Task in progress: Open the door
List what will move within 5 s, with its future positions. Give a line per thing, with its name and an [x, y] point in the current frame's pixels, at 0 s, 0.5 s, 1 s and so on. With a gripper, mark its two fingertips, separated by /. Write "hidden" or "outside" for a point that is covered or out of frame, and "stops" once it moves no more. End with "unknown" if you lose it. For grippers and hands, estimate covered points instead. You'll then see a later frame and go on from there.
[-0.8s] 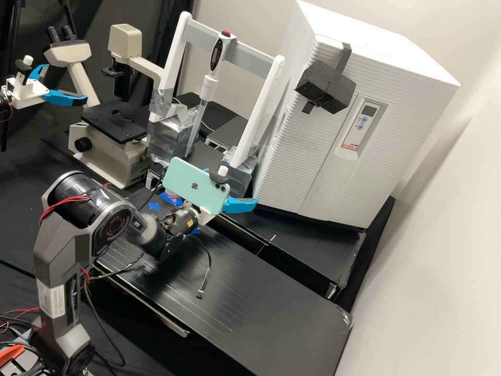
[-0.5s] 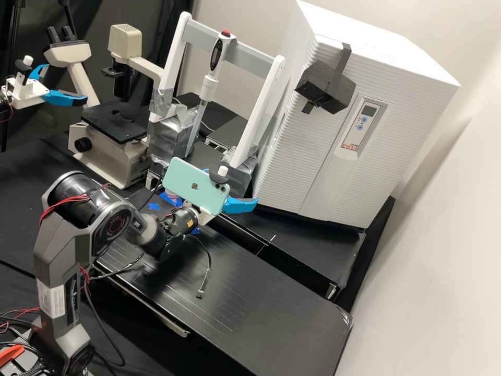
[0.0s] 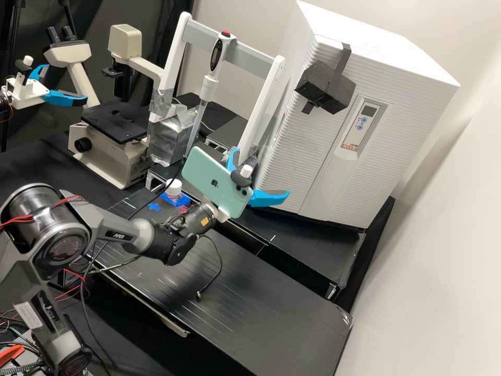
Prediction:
white ribbed incubator door: [345, 137] [345, 137] [345, 137] [345, 137] [345, 137] [345, 137] [345, 137] [346, 138] [348, 141] [356, 149] [362, 155]
right gripper: [239, 148]/[290, 192] [264, 117]/[316, 163] [271, 115]/[319, 155] [278, 114]/[319, 148] [285, 116]/[315, 142] [291, 118]/[312, 137] [294, 122]/[310, 134] [295, 124]/[307, 133] [296, 130]/[307, 138] [298, 150]/[307, 158] [278, 167]/[284, 173]

